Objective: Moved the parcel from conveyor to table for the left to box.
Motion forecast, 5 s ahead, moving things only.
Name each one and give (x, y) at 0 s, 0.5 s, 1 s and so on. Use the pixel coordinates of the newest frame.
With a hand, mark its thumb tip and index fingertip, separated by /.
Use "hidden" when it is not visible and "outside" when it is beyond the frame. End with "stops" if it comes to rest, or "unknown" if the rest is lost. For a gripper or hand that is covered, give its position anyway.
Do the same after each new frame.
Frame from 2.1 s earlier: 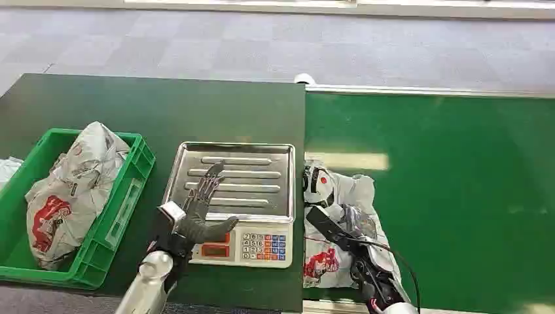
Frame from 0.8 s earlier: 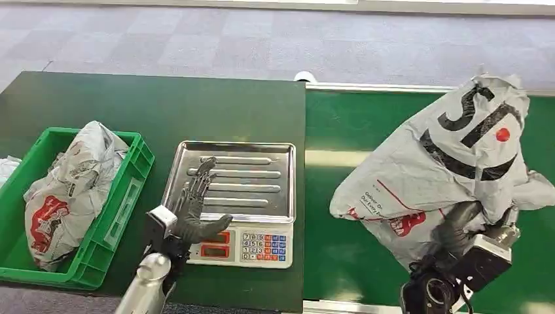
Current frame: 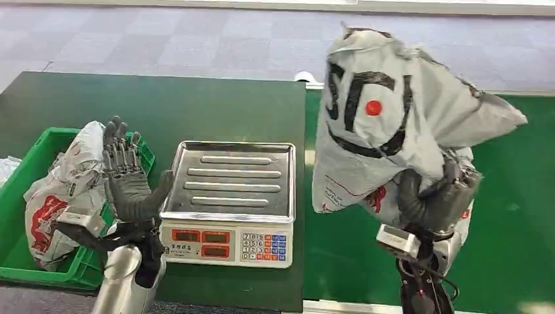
grey plastic mailer parcel: (408, 132) (369, 134) (330, 126) (286, 138) (280, 142) (291, 134) (293, 152) (289, 169) (280, 177) (270, 184) (266, 187)
left robot hand: (170, 172)/(117, 116) (151, 165)/(89, 111) (145, 162)/(80, 110) (158, 164)/(99, 110) (166, 164)/(111, 110) (174, 167)/(122, 112) (185, 165)/(137, 109) (190, 165)/(143, 107) (184, 167)/(134, 111) (178, 168)/(124, 114) (179, 166)/(125, 112)
right robot hand: (409, 172)/(436, 158) (380, 162)/(403, 142) (340, 146)/(344, 117) (280, 140)/(276, 117) (283, 126)/(282, 104) (320, 108)/(326, 93) (322, 130)/(329, 116) (309, 150)/(314, 131) (287, 151)/(288, 117) (265, 153)/(263, 103) (250, 169)/(244, 112)

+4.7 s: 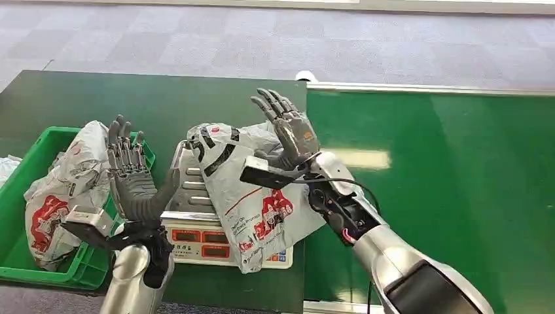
grey plastic mailer parcel: (266, 187) (266, 187) (266, 187) (266, 187) (266, 187) (266, 187) (266, 186) (265, 184) (260, 180) (242, 164) (145, 129)
left robot hand: (175, 169)/(121, 115) (181, 164)/(128, 109) (177, 167)/(124, 112) (173, 171)/(120, 115) (193, 183)/(140, 109) (284, 233)/(289, 165) (285, 232)/(296, 176) (286, 228)/(298, 188) (278, 217)/(279, 191) (250, 196)/(244, 173) (141, 175)/(126, 157)
right robot hand: (256, 154)/(252, 97) (245, 179)/(238, 121) (300, 167)/(332, 113) (355, 156)/(426, 105) (382, 180)/(450, 141) (359, 191)/(415, 152) (357, 193)/(410, 154) (354, 195)/(405, 157) (355, 197)/(405, 159) (357, 196)/(407, 160) (359, 193)/(409, 160)

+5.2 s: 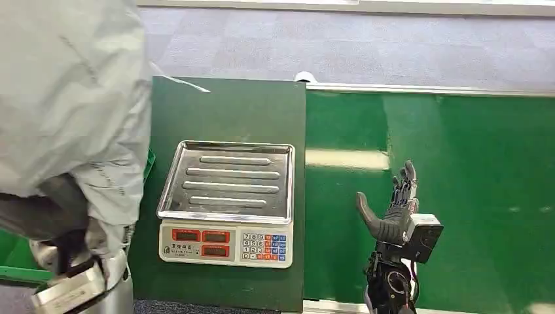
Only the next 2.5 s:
grey plastic mailer parcel: (69, 113) (17, 152) (22, 144) (35, 146) (24, 174) (42, 176)
left robot hand: (66, 177)/(43, 160) (0, 213)/(0, 186) (10, 184)/(2, 160) (40, 168)/(26, 149) (15, 184)/(5, 178) (27, 190)/(23, 178)
right robot hand: (359, 193)/(409, 161) (361, 199)/(410, 167) (365, 205)/(417, 174) (367, 207)/(418, 175) stops

